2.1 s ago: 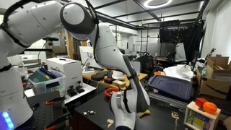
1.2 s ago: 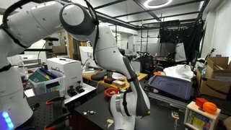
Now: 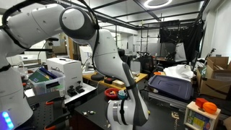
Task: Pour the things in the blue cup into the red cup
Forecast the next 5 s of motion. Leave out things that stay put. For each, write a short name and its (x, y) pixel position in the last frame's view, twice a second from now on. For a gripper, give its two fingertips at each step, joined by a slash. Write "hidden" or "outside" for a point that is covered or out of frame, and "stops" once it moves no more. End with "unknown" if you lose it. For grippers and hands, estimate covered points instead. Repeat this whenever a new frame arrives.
blue plastic cup: hidden (132, 92) (132, 90) (131, 90) (130, 91) hidden hidden hidden (126, 77) (124, 78) (122, 77)
gripper: (131, 91)/(130, 90) (130, 91)/(130, 90) (130, 90)/(129, 89) (128, 89)/(128, 89) (126, 92)/(126, 92) (128, 92)/(127, 92) (131, 87)/(130, 86) (129, 80)/(128, 79) (123, 74)/(123, 73) (119, 75)/(119, 75) (119, 74)/(118, 74)

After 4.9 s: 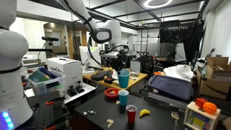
blue plastic cup: (124, 78) (117, 76) (107, 79) (107, 87) (108, 93) (109, 97) stops
gripper: (119, 75)/(119, 75) (112, 73)/(111, 72) (103, 75)/(103, 75) (103, 83)/(102, 83) (105, 90)/(104, 90) (106, 94)/(105, 94) (104, 96)/(103, 96) (105, 96)/(104, 96) (107, 95)/(103, 94) (111, 92)/(104, 91) (112, 85)/(105, 84)

